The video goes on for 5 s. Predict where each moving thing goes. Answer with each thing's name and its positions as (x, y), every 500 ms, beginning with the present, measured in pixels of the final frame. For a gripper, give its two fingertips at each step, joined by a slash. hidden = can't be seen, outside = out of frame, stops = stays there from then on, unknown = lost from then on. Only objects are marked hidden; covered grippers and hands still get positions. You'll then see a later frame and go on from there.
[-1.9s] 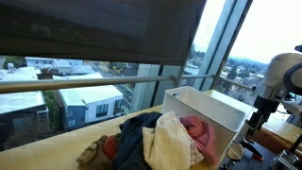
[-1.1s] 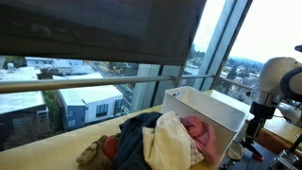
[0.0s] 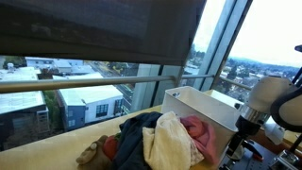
gripper: (236, 147)/(229, 155) (234, 145)/(228, 153) (239, 140)/(232, 147) (239, 138)/(232, 145) (243, 134)/(235, 141) (246, 133)/(238, 141) (245, 134)/(237, 142) (247, 138)/(238, 145) (247, 146)/(237, 153) (243, 147)/(234, 153) (243, 151)/(235, 158)

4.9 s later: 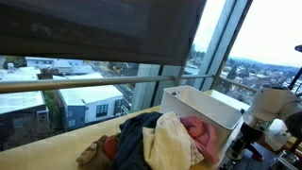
small white sock: (235, 151) (235, 151) (236, 151) (238, 147) (239, 137) (241, 127) (235, 106) (229, 79) (237, 48) (221, 54) (212, 78)
gripper: (243, 149)/(235, 157) (240, 153)/(236, 157) (246, 160)/(246, 161) (248, 149)/(247, 149) (246, 130)/(245, 131) (242, 117)/(241, 117) (237, 102)/(236, 102) (240, 78)/(239, 78) (248, 40)/(247, 40) (230, 47)/(229, 47) (224, 75)/(222, 75)

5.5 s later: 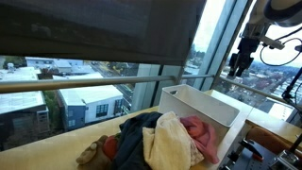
cream knitted cloth: (168, 144) (168, 144) (168, 144) (168, 144) (168, 144) (167, 147) (166, 150) (172, 155) (186, 157) (201, 155) (209, 128)
navy garment: (135, 143) (135, 143) (135, 143) (135, 143) (135, 143) (135, 145) (134, 148) (139, 149) (150, 150) (161, 148) (172, 132)
lilac patterned garment: (185, 146) (185, 146) (185, 146) (185, 146) (185, 146) (185, 146) (185, 147) (187, 150) (189, 153) (190, 151) (195, 141)
pink garment: (200, 136) (200, 136) (200, 136) (200, 136) (200, 136) (200, 138) (200, 139) (202, 142) (207, 146) stops
red plush radish with green leaves: (120, 149) (120, 149) (120, 149) (120, 149) (120, 149) (121, 149) (121, 150) (123, 151) (126, 152) stops
gripper: (238, 77)/(231, 76) (242, 75)/(234, 74) (242, 75)/(233, 74) (221, 87)/(213, 88) (186, 107)/(176, 115) (159, 122)/(145, 133) (155, 150)/(142, 166) (154, 155)/(148, 162) (168, 158)/(168, 158) (186, 148)/(186, 148) (192, 113)/(192, 113)

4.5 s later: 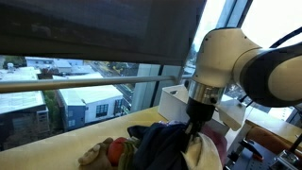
cream knitted cloth: (202, 155) (209, 126) (229, 75) (254, 33) (270, 10) (261, 10) (265, 2) (257, 5) (242, 16) (228, 52) (215, 91)
navy garment: (161, 148) (172, 131) (188, 102) (210, 66) (224, 42) (219, 43) (225, 33) (223, 39) (205, 51) (198, 70) (193, 89)
lilac patterned garment: (190, 151) (195, 140) (198, 116) (206, 98) (217, 86) (215, 86) (223, 73) (229, 73) (214, 77) hidden hidden
pink garment: (207, 147) (208, 148) (204, 132) (199, 126) (193, 125) (192, 125) (194, 123) (193, 126) stops
gripper: (187, 147)/(187, 147) (192, 109)/(192, 109) (213, 56)/(213, 56) (243, 23)/(243, 23) outside (250, 3)/(250, 3) outside outside (233, 8)/(233, 8) (226, 24)/(226, 24) (224, 44)/(219, 45)

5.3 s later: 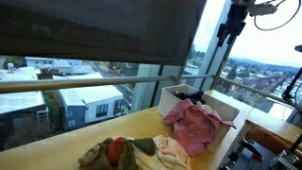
pink garment: (193, 126) (193, 126) (193, 126) (193, 126) (193, 126) (193, 126) (198, 118) (208, 100) (223, 71) (220, 82) (209, 113)
gripper: (229, 44)/(220, 46) (217, 61)/(206, 66) (209, 102)/(199, 113) (212, 115)/(203, 128) (214, 109)/(207, 123) (215, 114)/(211, 123) (212, 106)/(211, 107) (221, 64)/(221, 64) (240, 25)/(239, 26) (233, 38)/(231, 39) (234, 44)/(225, 49)

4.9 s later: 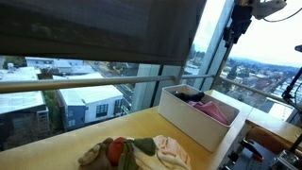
cream towel: (156, 160) (156, 160) (156, 160) (156, 161) (157, 161) (157, 162) (158, 164) (165, 156) (181, 111) (211, 60) (224, 54)
peach cloth: (172, 151) (172, 151) (172, 151) hidden hidden hidden hidden (158, 161) (161, 125) (187, 79) (207, 70)
red plush radish with green leaves: (127, 153) (127, 153) (127, 153) (127, 153) (127, 154) (127, 154) (125, 156) (124, 153) (134, 155) (135, 160) (135, 161)
gripper: (234, 43)/(227, 47) (221, 61)/(209, 68) (197, 94)/(185, 104) (181, 129)/(168, 141) (174, 156)/outside outside outside (166, 166)/(166, 166) (183, 107)/(183, 107) (213, 55)/(213, 55) (227, 51)/(227, 51)

